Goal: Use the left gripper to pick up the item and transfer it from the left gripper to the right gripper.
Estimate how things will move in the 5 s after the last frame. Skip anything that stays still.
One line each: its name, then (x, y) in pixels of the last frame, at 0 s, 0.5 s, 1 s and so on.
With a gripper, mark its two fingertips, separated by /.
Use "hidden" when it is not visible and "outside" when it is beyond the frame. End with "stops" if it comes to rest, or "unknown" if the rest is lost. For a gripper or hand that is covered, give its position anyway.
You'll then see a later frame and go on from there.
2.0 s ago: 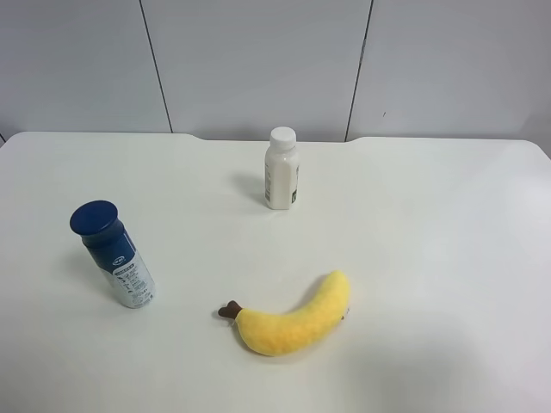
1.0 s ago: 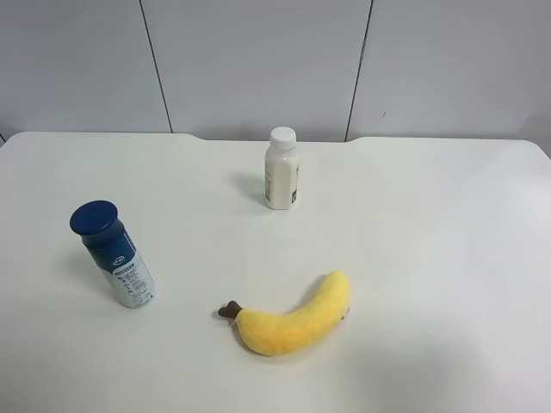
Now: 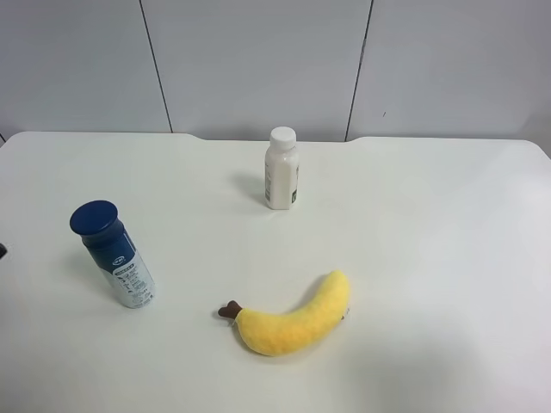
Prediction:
left gripper: (7, 250)/(0, 172) (90, 264)/(55, 182) (116, 267)/(82, 190) (132, 264)/(99, 187) (128, 256)/(99, 185) (141, 269)/(116, 207) (141, 271)/(115, 209) (136, 279)/(117, 222) (132, 271)/(120, 230) (120, 275)/(124, 233) (119, 268)/(122, 234)

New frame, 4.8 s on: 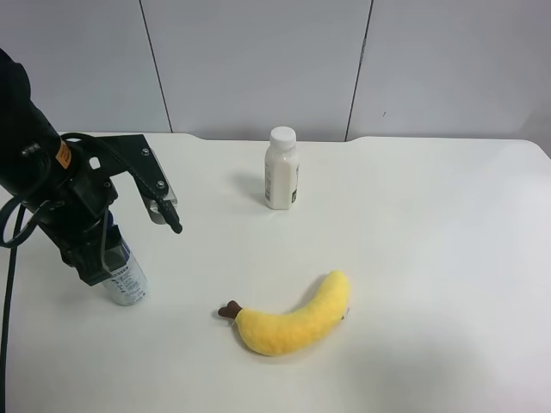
blue and white bottle: (106, 252) (125, 245) (151, 239) (196, 236) (230, 230) (249, 221) (249, 222) (236, 219) (229, 217) stops
left gripper: (111, 277)/(120, 234) (136, 248)/(127, 235) (165, 224)/(141, 233) (208, 214)/(180, 227) (242, 203)/(211, 218) (260, 191)/(228, 210) (260, 192)/(228, 211) (245, 189)/(214, 207) (238, 187)/(208, 205) stops
right gripper: outside outside outside outside outside outside outside (547, 250)/(549, 172) (463, 237)/(502, 162) (364, 246)/(407, 166) (282, 271)/(312, 180)

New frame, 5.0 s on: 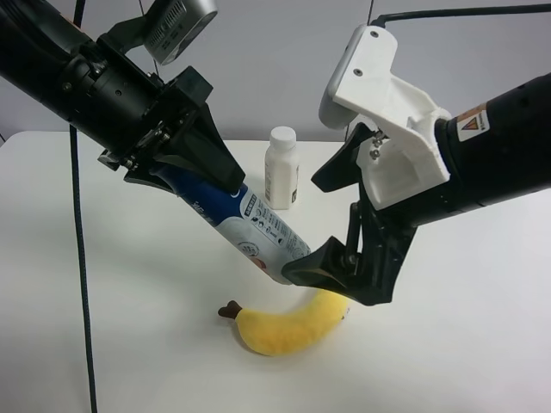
left gripper: (241, 186)/(210, 205) (241, 186)/(210, 205) (241, 186)/(210, 205) (243, 184)/(211, 204) (244, 183)/(212, 203) (244, 183)/(212, 203) (258, 174)/(203, 198) (264, 171)/(195, 194) (244, 136)/(177, 149) (177, 73)/(111, 89) outside
right gripper: (282, 271)/(312, 180) (265, 273)/(295, 183) (250, 275)/(281, 189) (239, 272)/(270, 192) (241, 258)/(265, 200) (244, 250)/(264, 205) (246, 256)/(264, 209) stops

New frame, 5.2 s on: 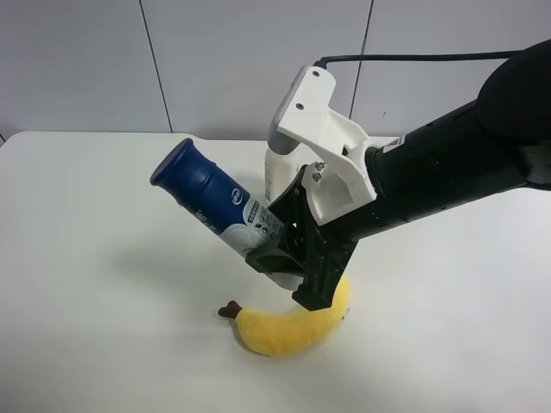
blue and white bottle: (227, 215) (227, 215) (227, 215) (227, 215) (229, 207) (246, 185) (307, 193) (368, 177) (428, 165) (452, 171) (424, 198)
right gripper: (246, 259)/(264, 212) (246, 259)/(264, 212) (246, 259)/(264, 212) (246, 259)/(264, 211) (246, 251)/(266, 206) (254, 228)/(280, 192) (305, 229)/(334, 202) (360, 209)/(396, 187) (416, 193)/(454, 174) (439, 195)/(475, 180) (415, 219)/(444, 206)

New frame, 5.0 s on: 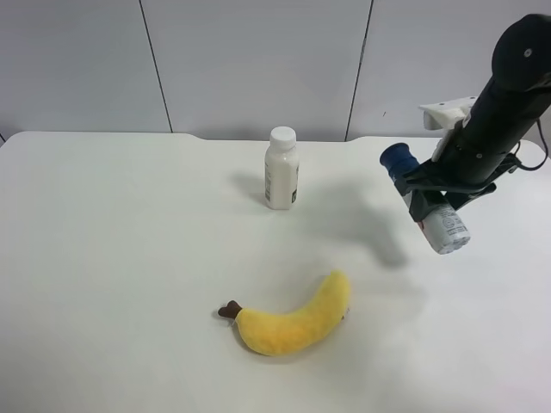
blue and white bottle: (424, 198) (408, 214) (403, 217) (392, 228) (385, 231) stops
right gripper: (415, 219)/(444, 206) (400, 235)/(429, 223) (394, 237)/(424, 226) (382, 237)/(433, 226) (386, 223)/(445, 210) (433, 179)/(508, 163) outside outside outside outside outside

